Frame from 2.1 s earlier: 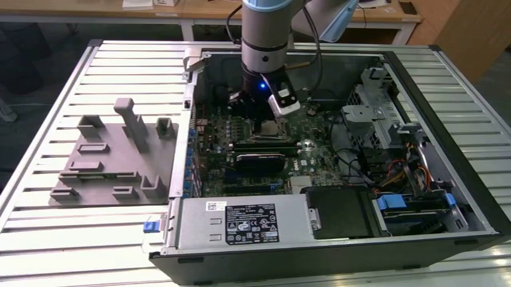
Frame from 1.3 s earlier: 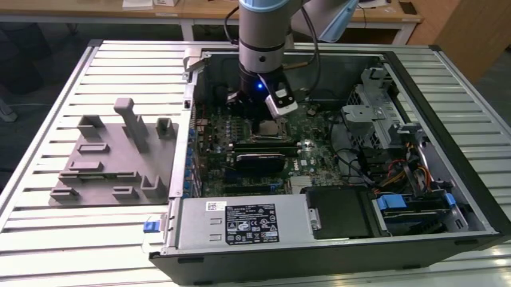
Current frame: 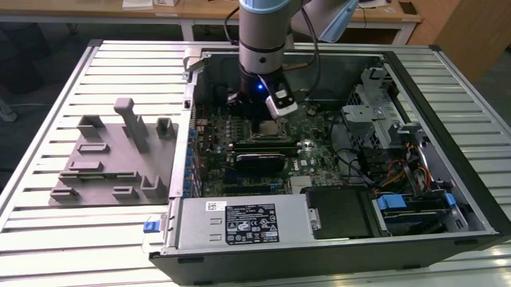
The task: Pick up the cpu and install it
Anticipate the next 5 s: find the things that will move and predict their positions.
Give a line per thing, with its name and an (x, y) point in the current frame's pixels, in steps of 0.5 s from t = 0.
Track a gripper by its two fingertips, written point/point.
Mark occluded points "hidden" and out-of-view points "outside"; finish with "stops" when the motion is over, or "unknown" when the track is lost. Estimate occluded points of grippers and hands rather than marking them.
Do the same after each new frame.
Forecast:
gripper: (256, 129)/(255, 129) (257, 129)/(257, 129) (258, 129)/(258, 129) (258, 128)/(258, 128) (259, 126)/(258, 126) (259, 122)/(259, 122) (259, 119)/(259, 119) (260, 116)/(260, 116) stops

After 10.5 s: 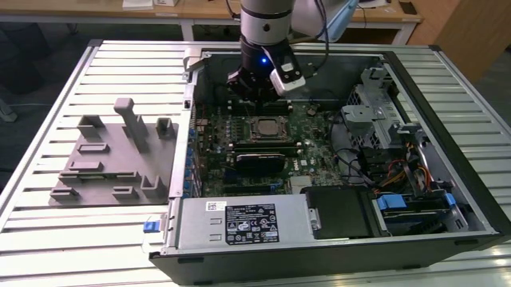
gripper: (260, 113)/(259, 113) (254, 113)/(254, 113) (249, 113)/(248, 113) (243, 113)/(242, 113) (239, 110)/(239, 110) (237, 105)/(237, 105) (236, 102)/(236, 102) (236, 100)/(236, 100) (236, 99)/(236, 99) (237, 100)/(237, 100) (242, 100)/(242, 100)

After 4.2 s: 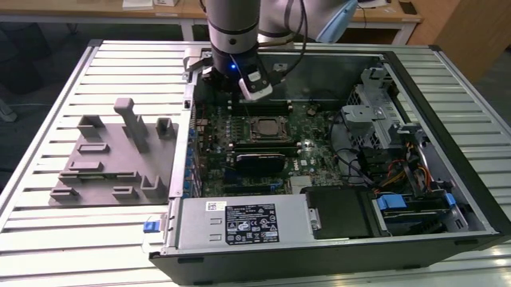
metal CPU socket lever: (246, 108) (247, 108) (253, 108) (259, 108) (263, 110) stops
gripper: (236, 100)/(236, 100) (239, 100)/(238, 100) (246, 100)/(245, 100) (255, 100)/(254, 100) (259, 100)/(259, 100) (259, 100)/(259, 100) (261, 101)/(261, 101) (264, 102)/(264, 102) (265, 104)/(265, 104) (265, 106)/(265, 106) (266, 108)/(265, 108)

